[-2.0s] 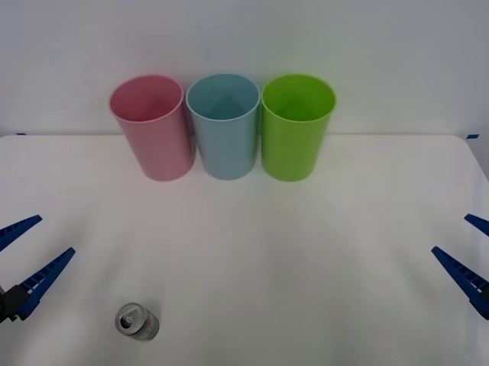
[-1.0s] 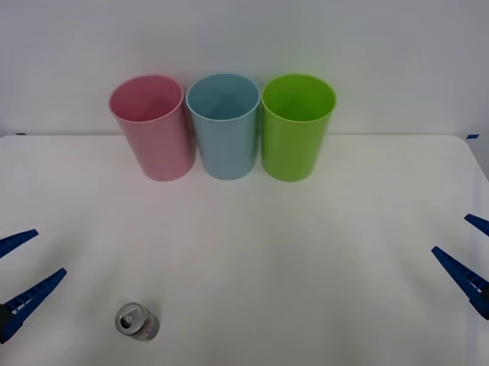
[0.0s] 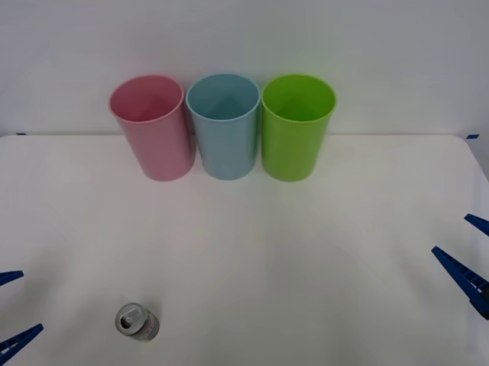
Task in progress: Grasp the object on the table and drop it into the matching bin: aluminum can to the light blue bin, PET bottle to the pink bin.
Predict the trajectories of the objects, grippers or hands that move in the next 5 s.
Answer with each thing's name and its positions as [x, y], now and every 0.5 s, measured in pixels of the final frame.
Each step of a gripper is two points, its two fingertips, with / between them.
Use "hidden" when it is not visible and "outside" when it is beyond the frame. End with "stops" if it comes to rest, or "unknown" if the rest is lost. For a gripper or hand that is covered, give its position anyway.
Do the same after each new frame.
robot's left gripper: [39, 327]/[21, 278] [56, 354]/[42, 299] [76, 362]/[62, 306] [97, 364]/[81, 311] [121, 360]/[101, 309] [134, 352]/[113, 303] [144, 346]/[123, 298] [159, 342]/[138, 296] [162, 341]/[141, 294] [155, 323]/[149, 307] [151, 316]/[150, 312]

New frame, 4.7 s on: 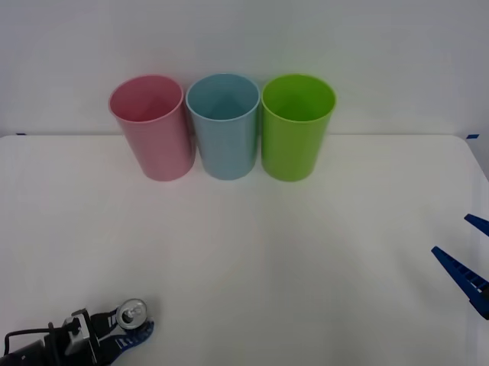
aluminum soda can: [136, 318] [133, 314] [126, 302] [113, 278] [101, 254] [93, 212] [93, 165] [103, 118] [129, 83] [159, 64] [178, 47]
robot's left gripper: [153, 317]/[151, 312] [150, 314]/[149, 311] [143, 308]/[142, 305] [129, 290]/[128, 287] [119, 252]/[117, 250] [111, 201]/[109, 199] [110, 155]/[108, 153] [118, 106]/[115, 105] [144, 73]/[140, 72] [176, 54]/[173, 53] [191, 41]/[188, 40]

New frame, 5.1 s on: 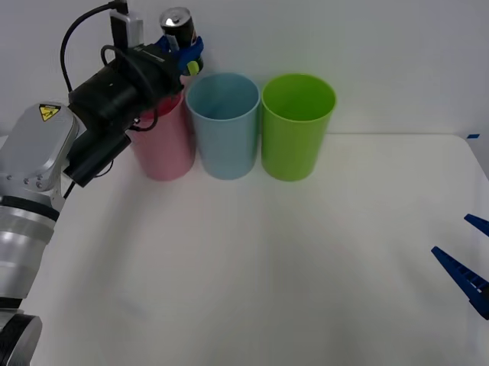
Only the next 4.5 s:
aluminum soda can: [182, 42] [205, 35] [213, 35] [219, 53] hidden hidden hidden hidden hidden hidden
robot's left gripper: [196, 35]/[193, 34] [221, 30]/[218, 28] [226, 30]/[223, 29] [240, 36]/[217, 24] [251, 41]/[210, 21] [247, 49]/[207, 31] [229, 64]/[191, 48] [210, 95]/[176, 75] [195, 142]/[167, 113] [165, 193]/[144, 152]

